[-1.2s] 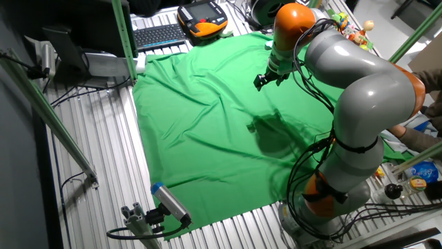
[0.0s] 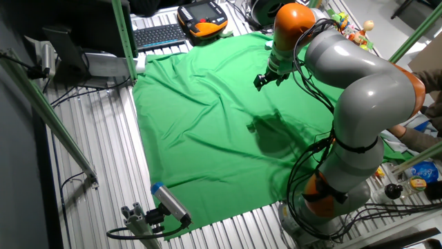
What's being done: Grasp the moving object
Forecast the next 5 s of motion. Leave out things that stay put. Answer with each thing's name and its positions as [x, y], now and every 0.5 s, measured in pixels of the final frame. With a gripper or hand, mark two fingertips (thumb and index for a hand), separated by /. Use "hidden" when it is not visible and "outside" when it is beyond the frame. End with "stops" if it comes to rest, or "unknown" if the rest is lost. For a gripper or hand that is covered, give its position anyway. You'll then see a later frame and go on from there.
small white and orange toy: hidden hidden hidden hidden [302, 108] [285, 108] [273, 108] [272, 111] [268, 117] [264, 122] [264, 122]
orange scoop with green handle: hidden hidden hidden hidden [320, 107] [302, 107] [293, 105] [298, 102] hidden [386, 132] [375, 131]
person's lower right-side hand: [387, 124]/[381, 126] [386, 125]/[379, 127] [381, 126]/[374, 128] [374, 120]/[368, 124] [378, 109]/[372, 113] [378, 112]/[371, 115] [377, 115]/[370, 119] [378, 117]/[372, 121] [384, 122]/[377, 125] [388, 124]/[382, 127] [387, 120]/[381, 123]
person's upper right-side hand: outside outside outside [405, 84]/[401, 81] [381, 96]/[375, 99] [345, 96]/[341, 97] [321, 93]/[318, 93] outside outside outside outside
gripper: [258, 89]/[275, 84] [258, 89]/[275, 84] [258, 89]/[275, 84] [260, 90]/[273, 85] [264, 90]/[269, 87] [267, 88]/[267, 88] [267, 88]/[267, 88] [266, 90]/[269, 88] [264, 97]/[273, 93] [252, 108]/[268, 103] [244, 114]/[260, 107]

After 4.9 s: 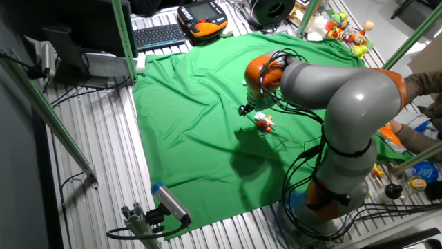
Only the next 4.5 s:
small white and orange toy: [264, 122] [264, 122] [262, 119] [257, 116] [256, 117] [257, 117] [256, 115] [255, 112] [257, 109] [258, 106]
orange scoop with green handle: [385, 131] [332, 131] [286, 128] [302, 129] hidden [355, 123] [357, 124] [356, 127] hidden hidden
person's lower right-side hand: [389, 121]/[383, 124] [381, 118]/[374, 121] [374, 111]/[367, 117] [373, 112]/[367, 117] [373, 112]/[367, 116] [374, 111]/[368, 116] [374, 111]/[368, 115] [374, 110]/[368, 115] [375, 112]/[368, 118] [375, 114]/[369, 120]
person's upper right-side hand: outside outside outside outside [368, 111]/[365, 109] [372, 106]/[369, 104] [376, 105]/[373, 104] [379, 104]/[375, 103] outside outside

